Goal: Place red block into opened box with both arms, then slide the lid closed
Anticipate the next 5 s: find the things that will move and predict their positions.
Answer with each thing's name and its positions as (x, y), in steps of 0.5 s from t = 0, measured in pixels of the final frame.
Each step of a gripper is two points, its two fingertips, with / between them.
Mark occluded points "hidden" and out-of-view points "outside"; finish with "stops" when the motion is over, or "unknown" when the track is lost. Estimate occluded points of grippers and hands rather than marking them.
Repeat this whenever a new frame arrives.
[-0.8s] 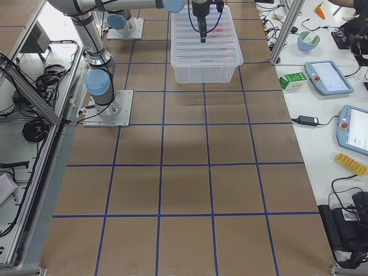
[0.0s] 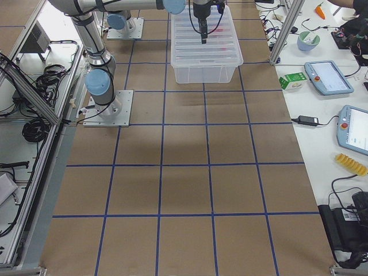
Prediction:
translucent ribbed box lid: (204, 33) (204, 35) (205, 37) (205, 43) (206, 51) (206, 54) (205, 56) stops
black robot gripper: (204, 44)/(204, 41) (206, 59)/(206, 56) (208, 74)/(208, 71) (210, 87)/(210, 84) (211, 98)/(211, 94) (212, 99)/(212, 96) (212, 101)/(212, 97) (209, 90)/(209, 86) (205, 69)/(205, 66) (201, 55)/(201, 52) (198, 49)/(198, 47)

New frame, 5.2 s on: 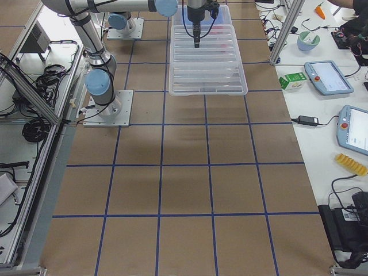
translucent ribbed box lid: (205, 57) (205, 57) (205, 57) (205, 57) (205, 57) (205, 55) (205, 51) (205, 48) (205, 40) (205, 37) (204, 35)
black robot gripper: (197, 48)/(197, 45) (197, 48)/(197, 45) (199, 56)/(199, 53) (204, 83)/(204, 79) (209, 109)/(209, 106) (210, 110)/(210, 106) (210, 105)/(210, 101) (210, 100)/(210, 96) (209, 90)/(209, 87) (211, 83)/(211, 79) (212, 76)/(212, 72)

